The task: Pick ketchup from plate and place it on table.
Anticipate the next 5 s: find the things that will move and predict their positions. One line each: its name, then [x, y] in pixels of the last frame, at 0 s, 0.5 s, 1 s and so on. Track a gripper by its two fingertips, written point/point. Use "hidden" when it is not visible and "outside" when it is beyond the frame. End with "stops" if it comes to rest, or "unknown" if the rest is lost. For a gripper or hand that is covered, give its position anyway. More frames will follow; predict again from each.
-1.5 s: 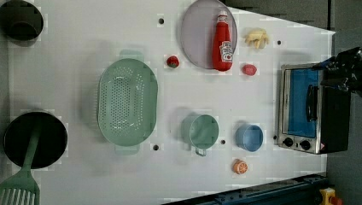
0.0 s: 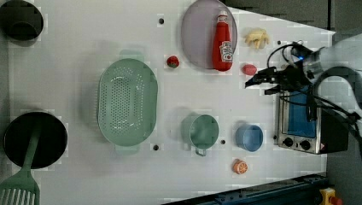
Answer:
red ketchup bottle: [222, 44] [222, 44] [222, 44] [221, 43] [220, 41] [222, 37] [250, 39] [286, 42] [310, 57] [283, 80] [255, 93]
black robot gripper: [245, 86]/[264, 93] [233, 68]/[252, 73] [224, 55]/[242, 60] [214, 54]/[229, 58] [209, 54]/[224, 57] [210, 51]/[224, 54] [236, 54]/[252, 57] [270, 56]/[289, 60] [292, 70]/[313, 72] [267, 90]/[286, 94] [241, 103]/[258, 107]

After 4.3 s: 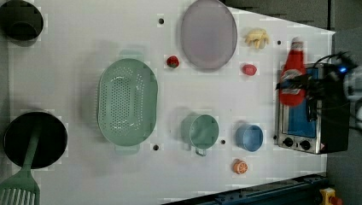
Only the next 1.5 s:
red ketchup bottle: [294, 75] [265, 88] [243, 99] [234, 104]
black robot gripper: [276, 86]/[296, 89] [250, 98]/[268, 102] [234, 106]/[250, 113] [243, 94]/[260, 104]

